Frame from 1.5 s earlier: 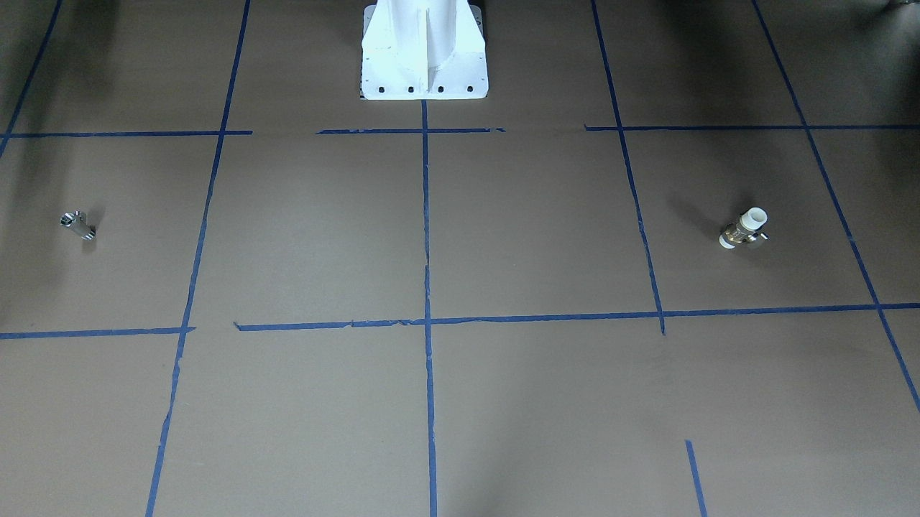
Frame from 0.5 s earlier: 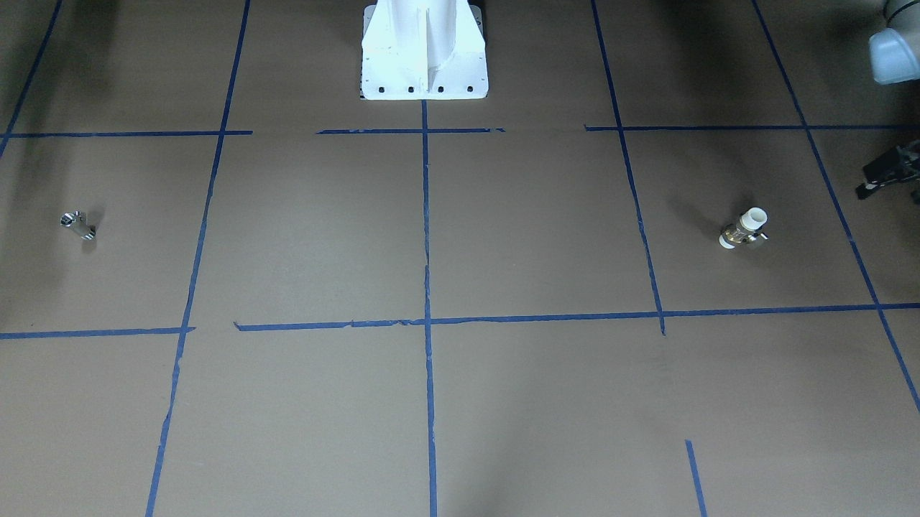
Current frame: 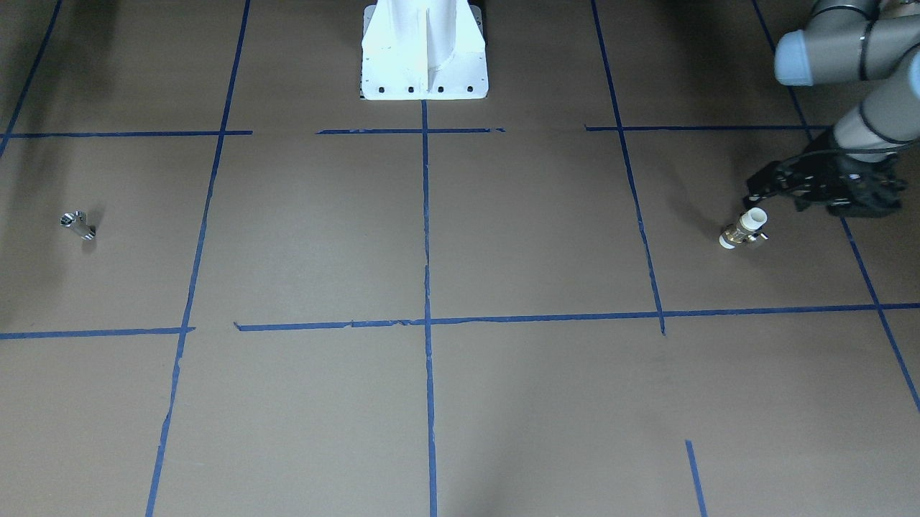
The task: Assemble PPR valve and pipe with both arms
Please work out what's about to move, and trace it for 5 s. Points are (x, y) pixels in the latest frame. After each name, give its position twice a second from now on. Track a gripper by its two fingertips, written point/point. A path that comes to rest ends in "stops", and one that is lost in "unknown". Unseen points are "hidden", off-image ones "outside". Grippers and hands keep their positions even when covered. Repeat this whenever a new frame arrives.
white and brass PPR valve: (743, 228) (743, 228) (743, 228) (743, 228) (743, 228) (745, 229) (750, 232) (650, 228) (539, 224) (447, 219) (436, 217)
robot's left gripper: (798, 207)/(751, 206) (771, 214)/(724, 214) (768, 216)/(726, 216) (767, 216)/(729, 216) (768, 217)/(733, 217) (765, 219)/(741, 219) (762, 225)/(743, 225) (660, 230)/(640, 228) (520, 210)/(500, 210) (452, 210)/(432, 211) (439, 212)/(419, 213)

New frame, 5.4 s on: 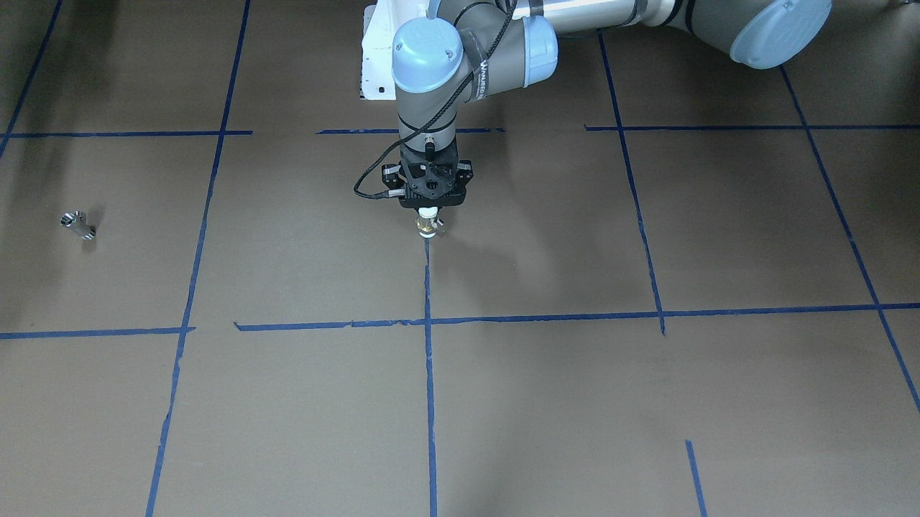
small chrome pipe fitting: (78, 224) (78, 224) (78, 224) (78, 224) (78, 224) (78, 224) (78, 224) (78, 224) (88, 227) (148, 222) (253, 210)
robot's left gripper: (436, 207)/(416, 208) (434, 205)/(414, 207) (447, 202)/(401, 204) (445, 191)/(395, 192) (475, 172)/(422, 170) (487, 163)/(434, 160) (494, 162)/(442, 158) (495, 162)/(442, 158) (496, 161)/(444, 158) (507, 160)/(455, 156) (547, 165)/(497, 161)
robot's right gripper: outside outside outside outside (36, 214)/outside (84, 215)/(33, 227) (105, 219)/(55, 231) (107, 223)/(66, 233) (107, 232)/(92, 236) (166, 232)/(152, 236) (310, 211)/(296, 214)

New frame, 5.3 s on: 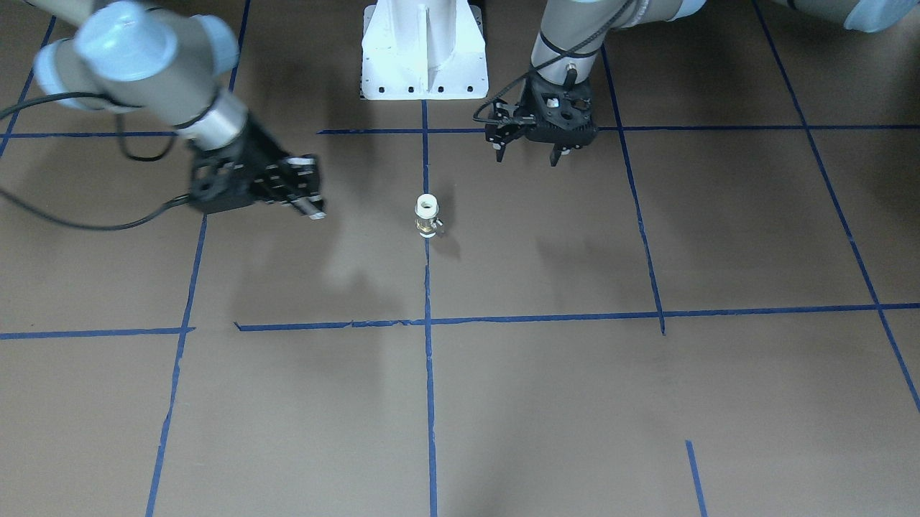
small chrome pipe fitting: (306, 204) (380, 194) (430, 187) (427, 189) stops
robot's left gripper: (568, 172)/(519, 168) (591, 177)/(542, 174) (591, 177)/(543, 174) (590, 176)/(542, 174) (589, 176)/(541, 173) (589, 176)/(541, 173) (589, 176)/(541, 173) (590, 176)/(541, 173) (590, 175)/(542, 172) (612, 164)/(562, 161) (659, 167)/(604, 158)
robot's right gripper: (385, 192)/(370, 193) (444, 184)/(429, 182) (441, 196)/(426, 192) (440, 197)/(425, 193) (438, 198)/(424, 195) (438, 200)/(423, 196) (437, 202)/(422, 198) (448, 203)/(411, 194) (451, 189)/(402, 179) (360, 156)/(309, 152) (211, 174)/(154, 174)

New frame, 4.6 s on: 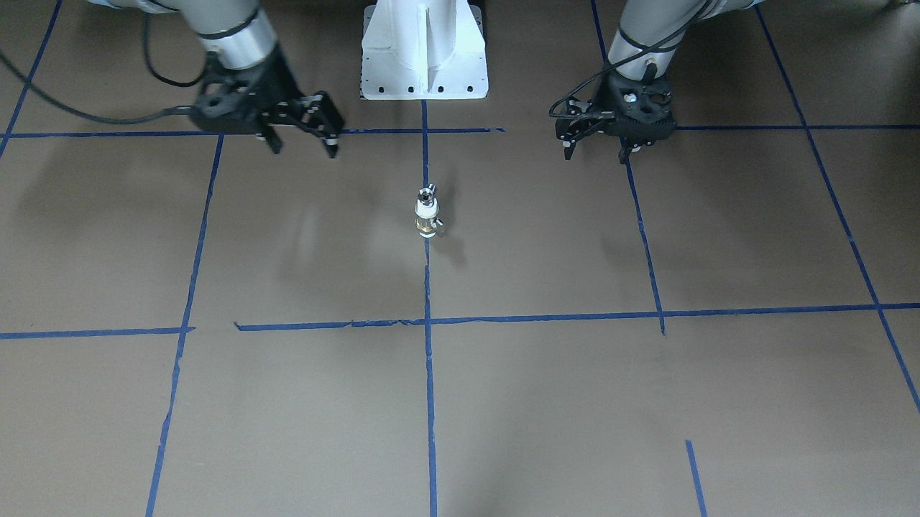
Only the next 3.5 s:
robot's left gripper: (617, 163)/(567, 160) (671, 168)/(616, 158) (800, 170)/(742, 155) outside/(883, 165) outside/(917, 159) stops
robot's right gripper: (339, 155)/(288, 152) (187, 176)/(129, 177) (43, 179)/outside outside outside outside outside outside

